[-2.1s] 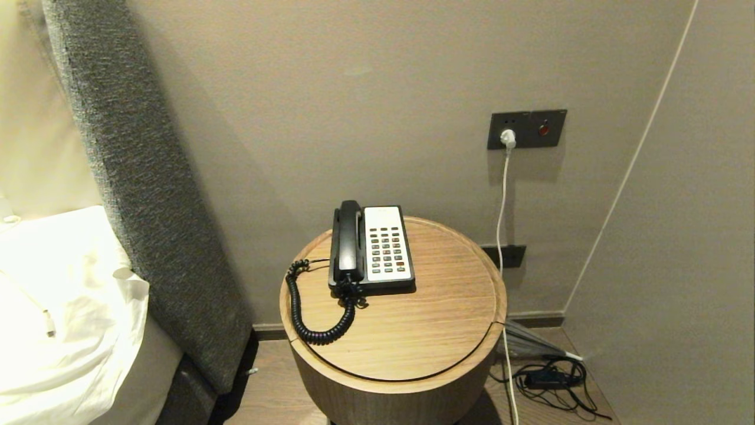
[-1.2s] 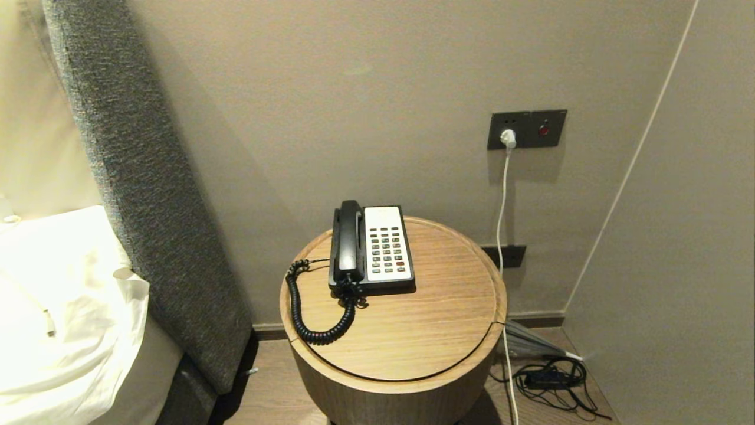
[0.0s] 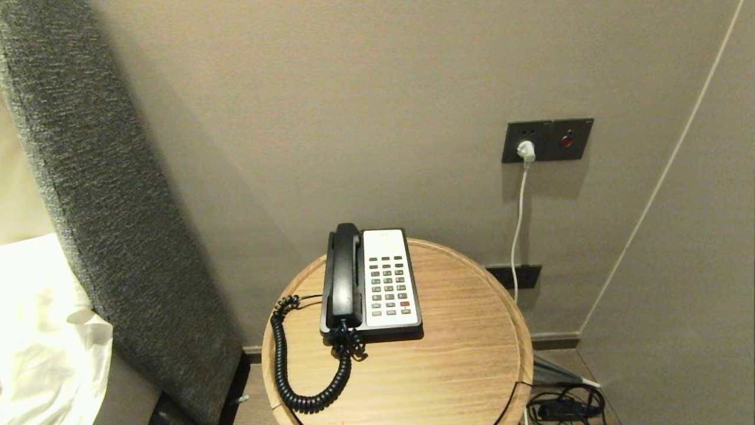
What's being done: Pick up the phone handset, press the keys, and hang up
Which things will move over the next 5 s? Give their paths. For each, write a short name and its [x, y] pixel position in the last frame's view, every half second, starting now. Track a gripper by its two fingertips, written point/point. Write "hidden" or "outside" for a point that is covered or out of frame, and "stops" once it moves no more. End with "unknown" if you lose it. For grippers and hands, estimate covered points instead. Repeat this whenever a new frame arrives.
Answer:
black phone handset: [344, 276] [350, 239] [349, 226] [346, 216] [342, 203] [339, 196] stops
robot's left gripper: outside outside outside outside outside outside outside outside [11, 97]/[14, 98] [276, 143]/[279, 142] [288, 163]/[315, 167]

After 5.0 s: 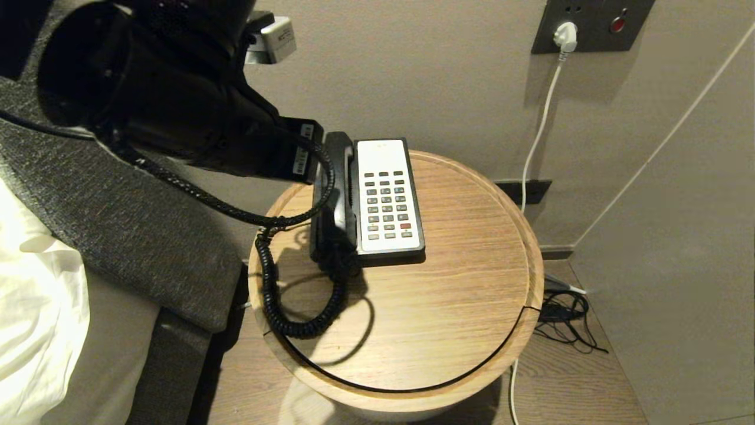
black phone handset: [337, 192] [337, 192] [337, 192] [337, 192] [337, 192] [336, 188] [327, 174] [274, 144] [168, 108] [69, 55] [20, 45]
robot's left gripper: [288, 163]/[315, 167] [294, 169]/[351, 175] [291, 179]/[355, 183] [296, 178]/[362, 181] [299, 183]/[365, 186] [315, 184]/[348, 186] [314, 171]/[341, 172] [281, 135]/[312, 124] [176, 130]/[196, 90] outside [18, 77]/outside

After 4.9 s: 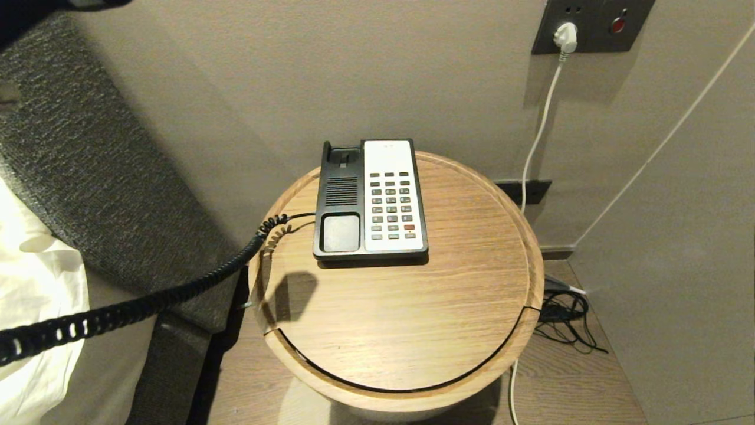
black phone handset: [12, 24] [42, 102] [57, 132] [58, 137] [66, 150] [95, 190] [100, 199] [101, 205] [102, 209] [104, 213] [106, 216]
robot's left gripper: outside [68, 117]/[59, 62] [86, 141]/[78, 91] [87, 146]/[77, 96] [105, 152]/[98, 106] [132, 172]/[130, 133] [140, 180]/[140, 143] [140, 182]/[141, 146] [143, 188]/[145, 154] [146, 191]/[148, 158] [148, 196]/[152, 163]
robot's right gripper: outside outside outside outside [627, 191]/[628, 192] [495, 190]/[497, 190] [437, 180]/[439, 180] [394, 188]/[396, 188] [389, 199]/[390, 199] [391, 193]/[392, 194] [391, 192]/[393, 192]

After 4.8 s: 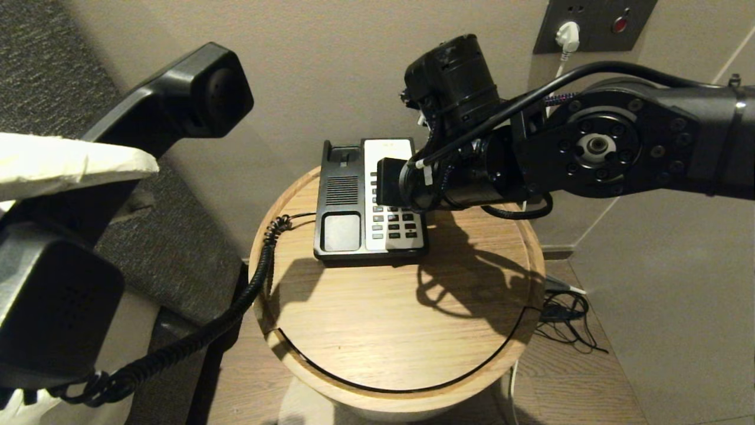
black phone handset: [105, 215] [106, 218] [108, 221] [109, 224] [109, 225] [108, 225] [109, 227] [111, 230] stops
robot's left gripper: [147, 193]/[150, 160] [149, 196]/[152, 164] [151, 199]/[155, 168] [151, 201]/[156, 169] [151, 202]/[155, 171] [150, 203]/[155, 172] [151, 204]/[155, 173] [153, 207]/[158, 177] [154, 208]/[159, 178] [153, 208]/[159, 177] [156, 212]/[162, 182]
robot's right gripper: [392, 191]/[393, 191] [391, 194]/[392, 194] [393, 197]/[394, 197] [394, 189]/[395, 189] [398, 186]/[400, 186] [404, 188]/[406, 188] [407, 193]/[409, 193] [408, 202]/[409, 202] stops

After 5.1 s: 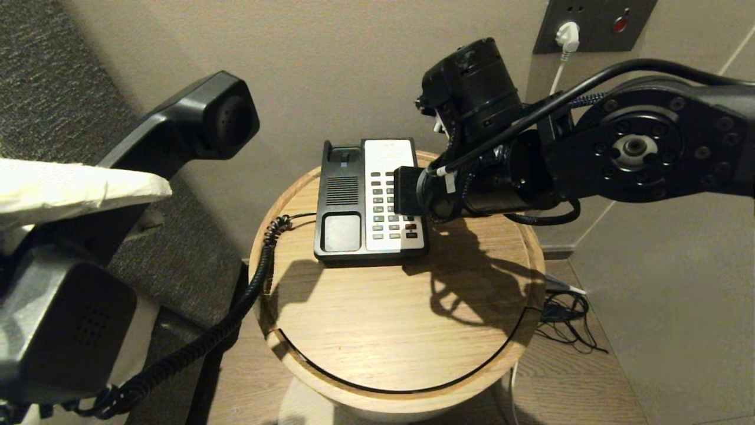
black phone handset: [116, 235] [119, 237] [121, 238] [122, 239] [123, 241] [124, 243] [125, 244] [126, 247] stops
robot's left gripper: [156, 212]/[163, 183] [160, 214]/[167, 186] [163, 214]/[170, 186] [165, 217]/[172, 189] [166, 218]/[173, 191] [168, 221]/[176, 194] [168, 222]/[176, 195] [169, 224]/[178, 197] stops
robot's right gripper: [408, 200]/[410, 200] [408, 208]/[410, 208] [408, 208]/[409, 208] [405, 205]/[407, 205] [421, 223]/[422, 223] [415, 229]/[417, 229] [409, 232]/[410, 232] [408, 234]/[409, 234] [408, 234]/[410, 234] [409, 233]/[411, 233] [409, 228]/[411, 228]

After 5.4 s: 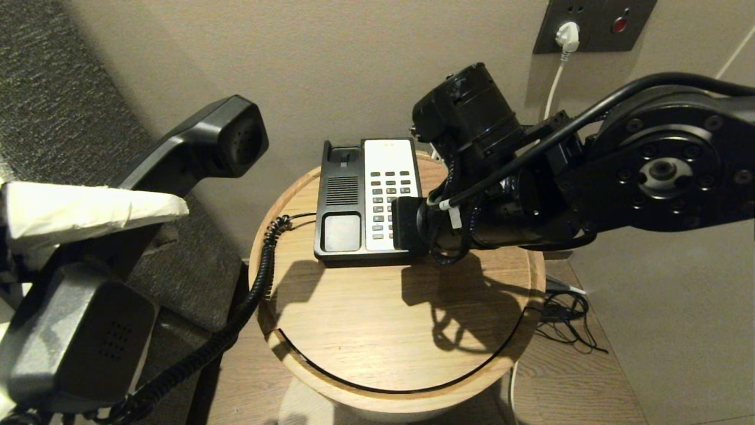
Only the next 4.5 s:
black phone handset: [130, 253] [133, 255] [136, 256] [142, 252] [201, 211] [275, 186] [325, 176] [328, 179] [319, 173] [326, 180]
robot's left gripper: [171, 228]/[180, 203] [172, 230]/[182, 205] [176, 233]/[186, 209] [179, 229]/[189, 206] [216, 189]/[238, 177] [284, 163]/[314, 159] [312, 174]/[341, 173] [309, 172]/[337, 173] [295, 161]/[324, 164] [301, 160]/[331, 164]
robot's right gripper: [408, 231]/[410, 231] [412, 231]/[414, 231] [417, 223]/[419, 223] [448, 208]/[449, 208] [646, 188]/[648, 190] outside outside outside outside outside

